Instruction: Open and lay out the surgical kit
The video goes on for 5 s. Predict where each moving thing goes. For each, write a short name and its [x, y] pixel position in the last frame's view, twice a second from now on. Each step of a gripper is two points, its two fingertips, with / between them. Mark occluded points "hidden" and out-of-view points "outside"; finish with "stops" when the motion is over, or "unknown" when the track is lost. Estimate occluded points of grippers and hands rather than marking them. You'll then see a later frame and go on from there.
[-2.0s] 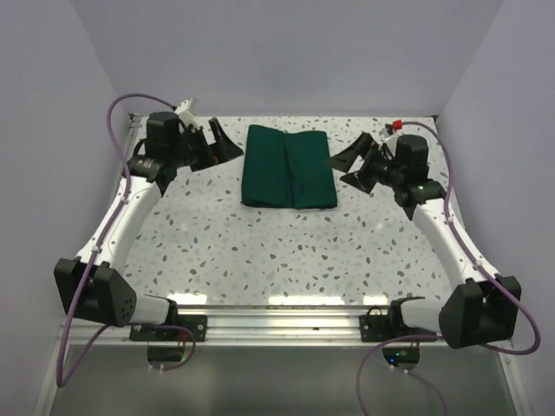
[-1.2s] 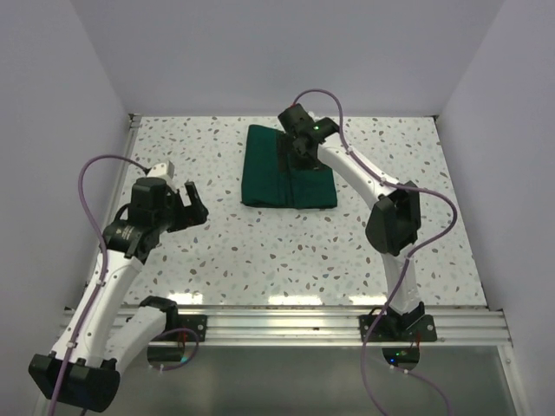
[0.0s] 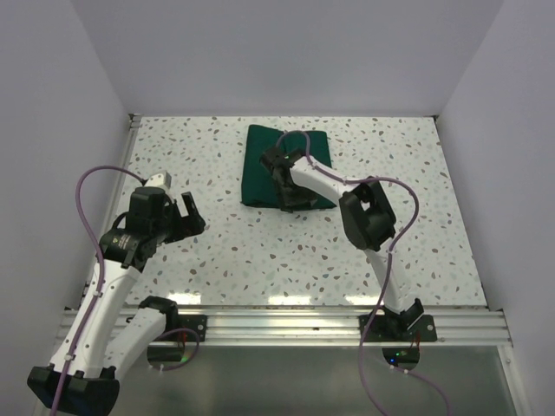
green surgical cloth: [288, 168] [288, 168] [298, 168] [308, 168] [310, 171] [310, 171] [311, 170] [297, 168] [291, 172] stops
robot's left gripper: [175, 230]/[204, 222] [175, 230]/[204, 223] [176, 231]/[205, 223] [176, 231]/[205, 224] [198, 199]/[227, 197] [262, 192]/[287, 199] [275, 194]/[276, 194] [221, 160]/[227, 159] [173, 207]/[201, 198] [165, 205]/[195, 195] [167, 215]/[197, 206]
robot's right gripper: [293, 210]/[311, 205] [301, 200]/[301, 200] [326, 174]/[326, 174] [375, 199]/[379, 200] [366, 195]/[393, 201] [381, 173]/[413, 182] [386, 178]/[419, 187] [375, 179]/[406, 184] [354, 145]/[382, 151] [364, 141]/[385, 150] [359, 129]/[377, 138]

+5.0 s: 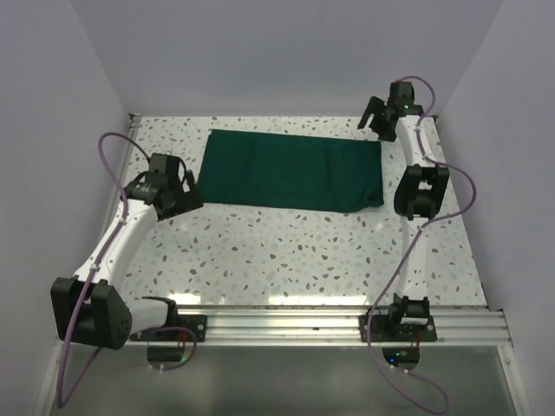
green surgical cloth: [291, 172] [291, 172] [291, 172] [291, 172] [290, 172] [287, 184] [287, 220] stops
robot's left gripper: [167, 215]/[197, 206] [166, 217]/[196, 208] [171, 219]/[201, 211] [171, 213]/[202, 205] [169, 199]/[200, 190] [177, 193]/[206, 183] [192, 180]/[222, 171] [197, 181]/[226, 177] [210, 171]/[238, 167] [206, 171]/[232, 167] [197, 174]/[222, 170]
robot's right gripper: [359, 128]/[378, 138] [358, 138]/[376, 145] [367, 144]/[367, 144] [357, 138]/[357, 138] [300, 154]/[300, 154] [384, 226]/[388, 227] [358, 248]/[390, 253] [338, 201]/[368, 205] [354, 161]/[380, 167] [359, 165]/[380, 170] [363, 161]/[369, 162]

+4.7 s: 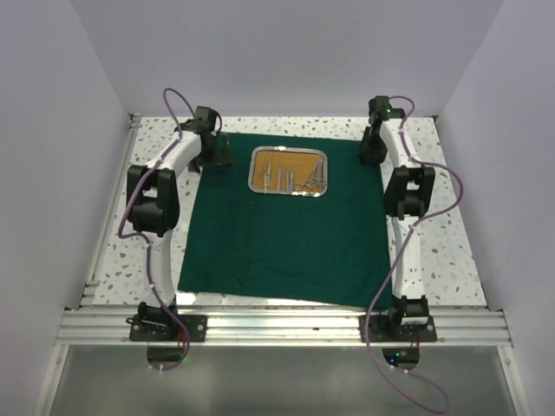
green surgical cloth: [287, 220] [291, 218] [292, 218] [292, 218] [292, 218] [292, 218] [292, 218] [296, 217] [304, 212] [310, 209] [310, 209]
steel tray with orange liner: [288, 172] [289, 169] [290, 170] [290, 170] [290, 170] [290, 170] [290, 170] [296, 168] [308, 164] [317, 161] [317, 161]
steel ring-handled scissors: [318, 173] [318, 170] [320, 171] [320, 171] [319, 171] [318, 172] [317, 172] [322, 171] [334, 170] [343, 170] [343, 170]
steel tweezers: [266, 177] [267, 176] [268, 176] [269, 176] [269, 176] [269, 176] [269, 176] [274, 173] [287, 167] [296, 163] [296, 163]
robot's left gripper: [201, 172]/[226, 167] [196, 175]/[221, 171] [190, 164]/[217, 159] [177, 193]/[206, 186] [166, 212]/[196, 204] [162, 221]/[193, 214] [164, 225]/[195, 218] [166, 226]/[197, 220] [178, 203]/[208, 198] [213, 175]/[237, 173] [242, 170]/[242, 170]
robot's right gripper: [364, 163]/[373, 166] [355, 154]/[374, 160] [358, 152]/[383, 158] [334, 153]/[348, 155] [329, 167]/[342, 169] [322, 175]/[332, 176] [326, 174]/[327, 174] [333, 173]/[334, 173] [353, 170]/[354, 170] stops

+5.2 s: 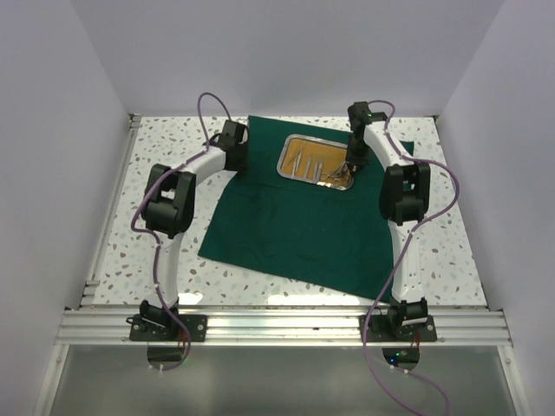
green surgical cloth: [310, 209] [297, 212] [289, 216] stops
steel tray with orange liner: [317, 161] [324, 158] [331, 158] [334, 157] [334, 157] [334, 157] [334, 157] [334, 157] [334, 157] [331, 153] [328, 150]
steel ring-handled scissors: [343, 170] [349, 163] [355, 164] [353, 160] [336, 154] [332, 153] stops
steel tweezers: [296, 163] [303, 161] [310, 162] [312, 160] [312, 160] [312, 160] [312, 160] [312, 160] [312, 160] [310, 157] [308, 155]
robot's left gripper: [241, 170]/[241, 170] [215, 181]/[215, 181] [205, 194]/[205, 194] [173, 197]/[200, 193] [161, 168]/[191, 161] [178, 214]/[208, 208] [171, 223]/[203, 218] [187, 228]/[219, 229] [191, 230]/[222, 232] [193, 232]/[224, 234] [195, 233]/[225, 235]
robot's right gripper: [354, 172]/[354, 172] [364, 165]/[364, 165] [369, 165]/[370, 165] [362, 163]/[387, 165] [374, 150]/[402, 153] [330, 135]/[352, 141] [320, 147]/[338, 155] [317, 146]/[334, 152] [335, 144]/[348, 150] [342, 145]/[343, 145] [340, 141]/[340, 141]

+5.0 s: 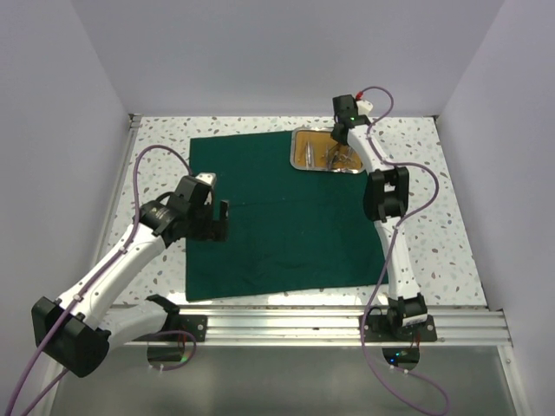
steel ring-handled scissors: [334, 150] [325, 147] [322, 146] [351, 219] [345, 254] [291, 259] [280, 255] [288, 264] stops
robot's left gripper: [195, 233]/[225, 235] [193, 232]/[224, 235] [189, 230]/[221, 232] [210, 195]/[241, 195] [221, 180]/[251, 178] [216, 192]/[246, 189] [210, 193]/[241, 190] [209, 193]/[240, 191] [218, 177]/[249, 176] [277, 132]/[304, 133] [303, 157]/[327, 159]
robot's right gripper: [340, 141]/[340, 141] [328, 139]/[328, 139] [327, 134]/[327, 134] [350, 201]/[350, 201] [339, 234]/[339, 234] [288, 239]/[288, 239] [276, 236]/[276, 236] [280, 244]/[290, 246] [290, 212]/[318, 213] [336, 219]/[367, 221] [354, 234]/[386, 237]

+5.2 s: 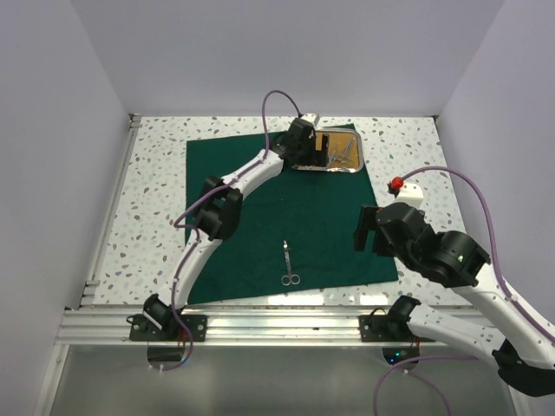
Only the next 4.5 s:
steel tweezers: hidden hidden hidden hidden [303, 157] [297, 158] [307, 188] [324, 227] [343, 255] [345, 262]
robot's left gripper: [303, 159]/[327, 161] [303, 158]/[324, 159] [304, 157]/[314, 157] [303, 156]/[307, 155] [300, 155]/[301, 155] [297, 155]/[298, 155] [291, 137]/[291, 137] [320, 208]/[320, 208] [350, 246]/[350, 246] [342, 249]/[370, 251]
robot's right gripper: [355, 234]/[388, 236] [354, 234]/[387, 236] [354, 236]/[387, 237] [354, 236]/[386, 237] [353, 238]/[385, 238] [352, 238]/[385, 239] [351, 235]/[383, 235] [356, 218]/[387, 221] [390, 217]/[421, 229] [391, 216]/[421, 228]

